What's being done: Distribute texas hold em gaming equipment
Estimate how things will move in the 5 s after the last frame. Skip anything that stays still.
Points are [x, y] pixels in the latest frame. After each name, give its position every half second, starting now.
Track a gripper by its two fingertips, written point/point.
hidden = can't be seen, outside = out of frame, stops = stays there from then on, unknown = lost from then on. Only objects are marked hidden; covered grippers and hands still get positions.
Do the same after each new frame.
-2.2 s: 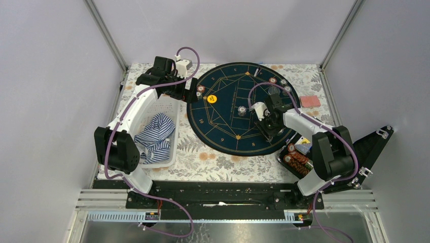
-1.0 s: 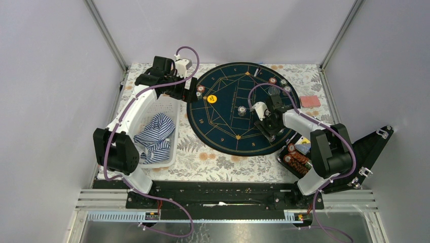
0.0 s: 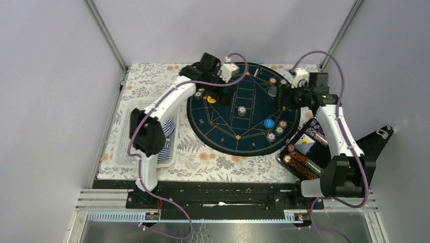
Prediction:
grey-white poker chip stack: [242, 110] hidden hidden hidden hidden hidden hidden hidden [198, 101] stops
robot's left gripper: [218, 93]/[229, 104] [236, 101]/[246, 113] [237, 106]/[246, 117] [240, 109]/[245, 114] [225, 101]/[230, 105] [196, 102]/[203, 105] [194, 104]/[201, 107] [195, 101]/[202, 104] [191, 98]/[206, 103] [197, 87]/[213, 94] [201, 93]/[215, 100]
robot's right gripper: [271, 105]/[287, 102] [273, 107]/[288, 106] [275, 106]/[290, 105] [275, 106]/[289, 106] [273, 107]/[287, 107] [272, 108]/[286, 107] [272, 109]/[285, 108] [272, 110]/[285, 109] [276, 107]/[292, 107] [295, 85]/[313, 81] [307, 99]/[320, 88]

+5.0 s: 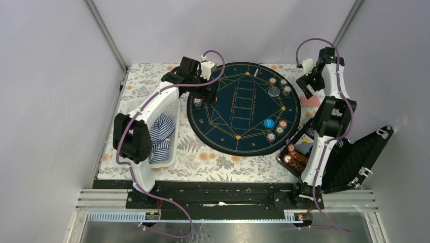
red-backed card deck: [310, 101] [310, 101] [310, 101] [310, 101] [310, 102] [310, 103] [310, 104] [310, 104] [311, 97] [297, 83] [254, 95]
robot's left gripper: [201, 93]/[216, 100] [202, 93]/[216, 101] [202, 94]/[217, 102] [202, 95]/[217, 102] [202, 95]/[217, 102] [202, 95]/[217, 102] [202, 95]/[217, 102] [202, 95]/[217, 102] [199, 91]/[214, 96] [193, 80]/[208, 84] [210, 97]/[219, 95]
robot's right gripper: [307, 98]/[321, 89] [301, 96]/[318, 99] [304, 90]/[318, 100] [303, 96]/[316, 107] [305, 97]/[317, 108] [304, 100]/[315, 108] [302, 101]/[317, 109] [303, 103]/[315, 107] [302, 98]/[314, 101] [296, 82]/[308, 79] [244, 103]/[249, 91]

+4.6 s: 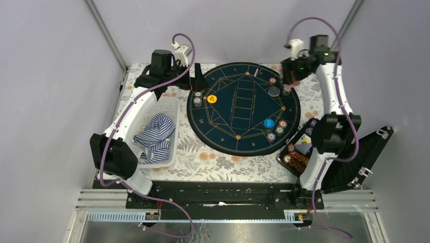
red-backed card deck: [290, 79] [241, 101] [231, 117] [229, 119] [229, 119] [228, 118] [228, 119] [227, 119] [224, 114] [220, 108] [218, 105]
robot's left gripper: [196, 83]/[210, 86] [213, 101]/[221, 97] [227, 113]/[232, 110] [230, 118]/[231, 117] [230, 117]/[230, 117] [230, 117]/[230, 116] [229, 119]/[230, 117] [229, 120]/[230, 120] [220, 112]/[220, 111] stops
robot's right gripper: [282, 82]/[293, 76] [239, 110]/[244, 97] [231, 123]/[233, 109] [230, 125]/[232, 108] [229, 125]/[233, 106] [230, 126]/[233, 112] [230, 126]/[232, 112] [227, 126]/[231, 107] [241, 90]/[254, 81] [240, 96]/[246, 98] [234, 101]/[238, 102]

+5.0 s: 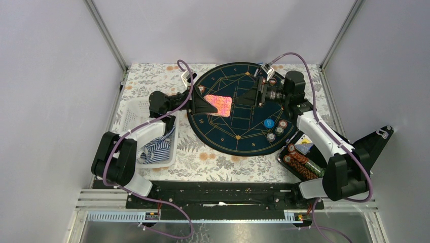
red-backed card deck: [218, 105] [218, 106] [219, 107] [219, 107] [218, 107] [220, 113] [221, 120] [222, 126] [223, 126] [224, 127] [225, 129]
robot's left gripper: [219, 110]/[218, 109] [219, 110]/[218, 110] [220, 112]/[219, 111] [222, 115]/[221, 114] [220, 111]/[219, 111] [223, 121]/[223, 120] [226, 128]/[226, 127] [227, 126]/[227, 125] [227, 126]/[228, 125] [226, 130]/[227, 127] [226, 129]/[227, 128]
robot's right gripper: [235, 101]/[239, 102] [231, 104]/[235, 104] [231, 105]/[234, 105] [226, 108]/[229, 109] [235, 95]/[241, 93] [230, 118]/[237, 101] [226, 131]/[230, 112] [222, 135]/[225, 116] [222, 131]/[225, 116] [225, 136]/[226, 121] [224, 139]/[225, 119]

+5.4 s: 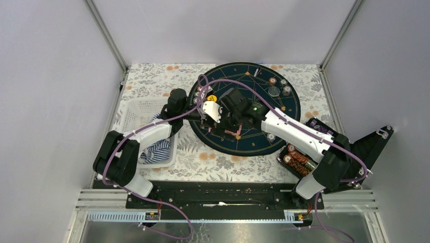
red-backed card deck: [225, 129] [226, 129] [233, 130] stops
robot's right gripper: [222, 136]/[226, 118] [223, 136]/[226, 122] [229, 138]/[232, 124] [230, 139]/[233, 125] [227, 137]/[229, 123] [228, 136]/[232, 117] [227, 135]/[231, 116] [226, 136]/[228, 119] [226, 136]/[228, 120] [226, 136]/[228, 122] [229, 134]/[232, 121]

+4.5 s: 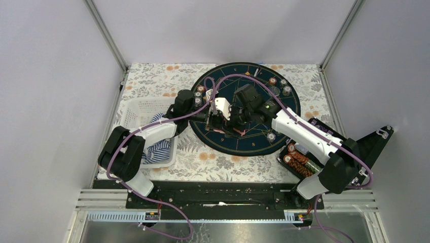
red-backed card deck: [230, 128] [233, 126] [234, 126] [235, 127] [236, 127] [238, 126] [241, 123] [248, 118] [264, 109] [274, 102] [281, 98]
red-backed playing card: hidden [228, 123] [228, 123] [228, 123] [227, 122] [225, 119] [224, 116] [221, 110] [229, 112] hidden hidden
robot's left gripper: [231, 131]/[231, 130] [226, 125]/[227, 122] [221, 124]/[223, 123] [221, 123]/[223, 122] [223, 121]/[224, 121] [220, 118]/[221, 118] [218, 116]/[218, 116] [215, 111]/[215, 111] [214, 107]/[214, 107] [235, 126]/[235, 126] [244, 130]/[244, 130]
robot's right gripper: [226, 135]/[228, 122] [228, 135]/[230, 121] [229, 133]/[233, 119] [230, 134]/[234, 121] [230, 134]/[233, 121] [231, 134]/[235, 121] [235, 131]/[239, 119] [242, 127]/[249, 116] [255, 118]/[263, 109] [270, 105]/[281, 99] [271, 105]/[282, 99]

